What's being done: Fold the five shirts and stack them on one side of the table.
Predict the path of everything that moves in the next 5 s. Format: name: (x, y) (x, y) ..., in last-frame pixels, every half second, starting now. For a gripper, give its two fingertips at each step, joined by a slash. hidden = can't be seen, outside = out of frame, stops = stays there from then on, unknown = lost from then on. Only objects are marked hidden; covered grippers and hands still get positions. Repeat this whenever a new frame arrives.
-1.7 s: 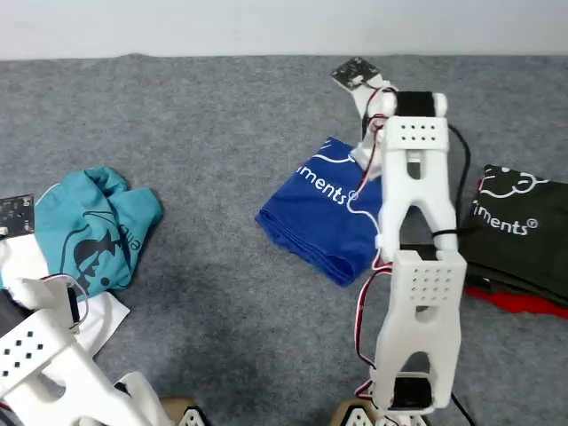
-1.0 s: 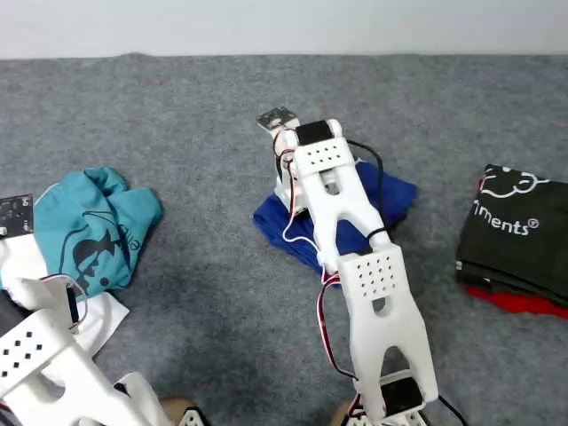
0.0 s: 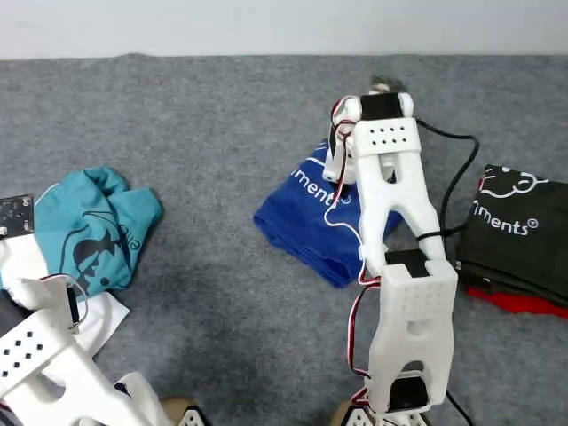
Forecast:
blue folded shirt: (335, 209) (335, 209) (334, 209) (345, 211) (409, 200) (477, 183) (501, 191) (514, 206) (527, 220) (543, 226) (552, 226)
right gripper: (343, 193)/(373, 199) (342, 198)/(366, 203) (342, 203)/(360, 208) (365, 198)/(377, 201) (422, 180)/(433, 182) (492, 170)/(502, 172) (520, 181)/(530, 183) (537, 196)/(547, 198) (555, 211)/(564, 213) outside outside

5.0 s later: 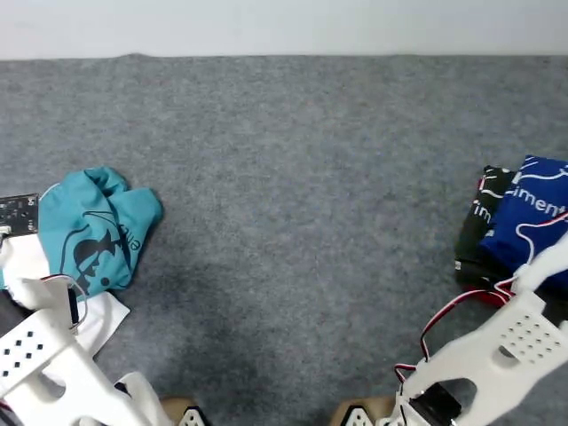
right gripper: outside outside outside (484, 224)/(508, 221) (487, 233)/(511, 228) (493, 238)/(513, 233) (495, 238)/(509, 234) (498, 234)/(508, 231) (502, 230)/(512, 228) (503, 228)/(515, 226) (498, 217)/(515, 216)

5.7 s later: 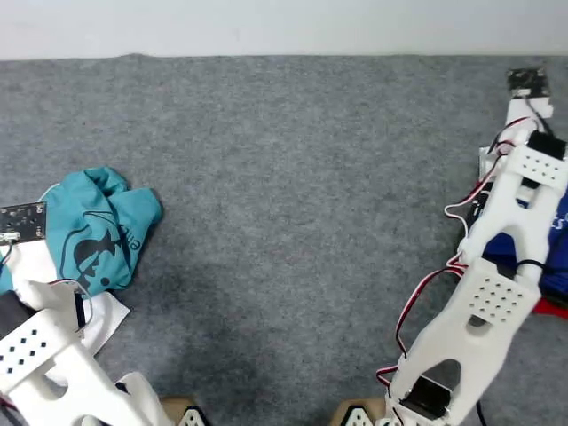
blue folded shirt: (541, 227) (541, 227) (541, 227) (537, 227) (534, 226) (530, 225) (527, 225) (536, 225) stops
right gripper: (489, 192)/(515, 193) (497, 195)/(520, 197) (498, 202)/(513, 204) (504, 197)/(519, 198) (511, 192)/(526, 193) (516, 187)/(531, 188) outside outside outside outside (533, 211)/(548, 211)

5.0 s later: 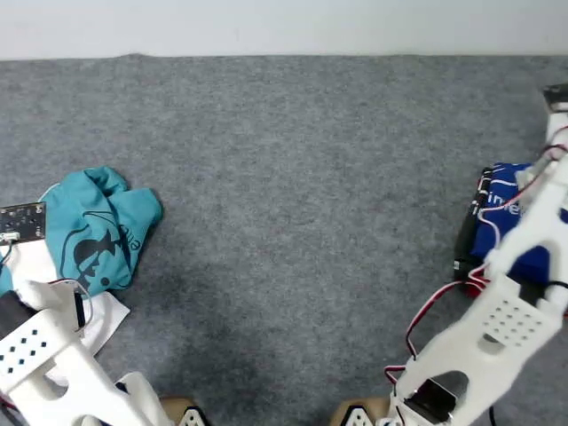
left gripper: (76, 316)/(64, 315) (76, 316)/(64, 315) (76, 316)/(64, 315) (76, 316)/(64, 315) (76, 316)/(64, 315) (76, 316)/(64, 315) (79, 314)/(66, 312) (82, 312)/(68, 310) (94, 320)/(73, 314) (104, 341)/(70, 324) (102, 337)/(66, 319)
right gripper: (533, 211)/(548, 211) outside outside outside outside outside outside outside (466, 255)/(481, 254) (461, 272)/(477, 271) (461, 273)/(477, 272)

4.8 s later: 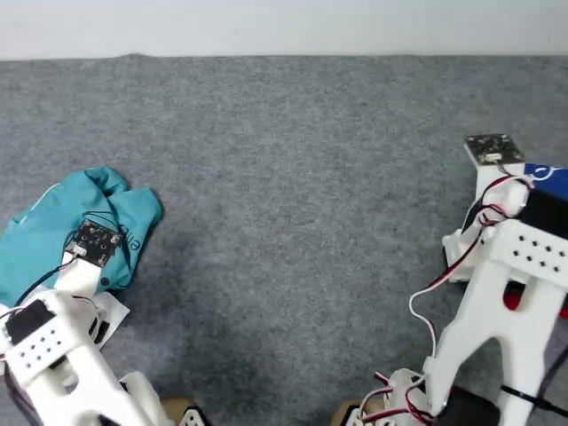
white shirt: (55, 332) (51, 329) (55, 307) (144, 251) (233, 195) (224, 262) (206, 273) (204, 273) (204, 273) (204, 273) (202, 263)
left gripper: (101, 336)/(64, 318) (94, 332)/(65, 316) (78, 287)/(69, 281) (150, 189)/(139, 177) (222, 91)/(209, 73) (173, 211)/(162, 207) (139, 271)/(124, 269) (121, 277)/(101, 277) (117, 276)/(96, 276) (116, 272)/(96, 272) (91, 277)/(72, 279)
right gripper: (461, 273)/(477, 272) (461, 273)/(477, 272) (461, 273)/(477, 272) (461, 273)/(477, 272) (461, 273)/(477, 272) (438, 266)/(453, 264) (358, 266)/(373, 256) (288, 239)/(308, 224) (248, 230)/(271, 212) (252, 246)/(267, 229) (237, 199)/(245, 192)

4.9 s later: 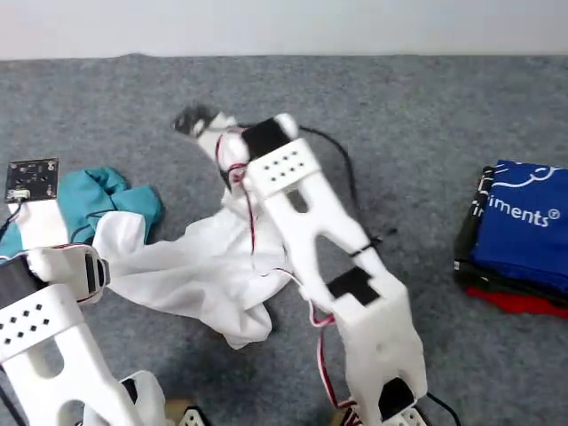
white shirt: (206, 270) (188, 238) (182, 251) (184, 260) (187, 265) (191, 266) (191, 266) (173, 269) (145, 280) stops
left gripper: (105, 272)/(86, 272) (34, 300)/(18, 306) (4, 325)/(0, 332) (48, 299)/(32, 303) (93, 300)/(64, 296) (138, 320)/(97, 304) (155, 322)/(127, 311) (73, 280)/(62, 279) (39, 280)/(29, 281) (46, 285)/(37, 285) (51, 288)/(41, 288)
right gripper: (250, 214)/(259, 207) (182, 139)/(191, 131) (136, 184)/(146, 174) (155, 222)/(165, 208) (231, 210)/(244, 195) (324, 177)/(340, 163) (327, 182)/(343, 169) (319, 185)/(336, 172) (259, 197)/(280, 179) (244, 214)/(262, 197) (234, 225)/(251, 208)

